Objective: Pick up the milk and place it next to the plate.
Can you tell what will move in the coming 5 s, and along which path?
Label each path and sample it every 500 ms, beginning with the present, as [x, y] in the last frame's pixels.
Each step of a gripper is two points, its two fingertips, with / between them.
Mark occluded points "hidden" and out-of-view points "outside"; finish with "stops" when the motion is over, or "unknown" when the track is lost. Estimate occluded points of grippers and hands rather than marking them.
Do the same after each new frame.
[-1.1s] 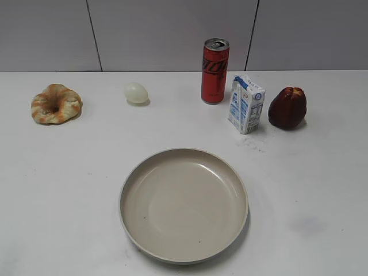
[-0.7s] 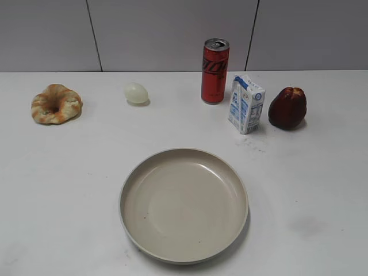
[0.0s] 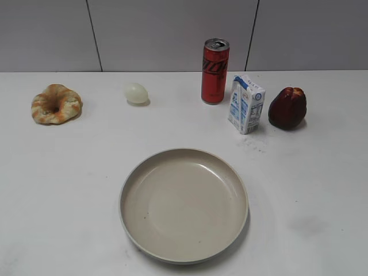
white and blue milk carton: [247, 104] [247, 104] [247, 104] [247, 104] [247, 102] [230, 94] [159, 98] [88, 142] [94, 169] [96, 182] [94, 184]
black robot gripper: outside outside [252, 78]/[270, 77] [243, 97]/[263, 92] [237, 108]/[258, 100] [222, 100]/[243, 91] [148, 105]/[175, 94] [73, 145]/[110, 134] [75, 168]/[117, 162] [73, 177]/[119, 169] [66, 163]/[129, 149]

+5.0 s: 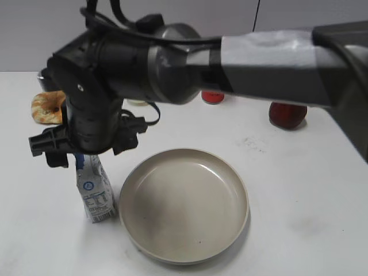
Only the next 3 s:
black robot gripper: [58, 166]/[123, 152] [154, 127]/[203, 116] [235, 94]/[271, 86] outside outside outside outside

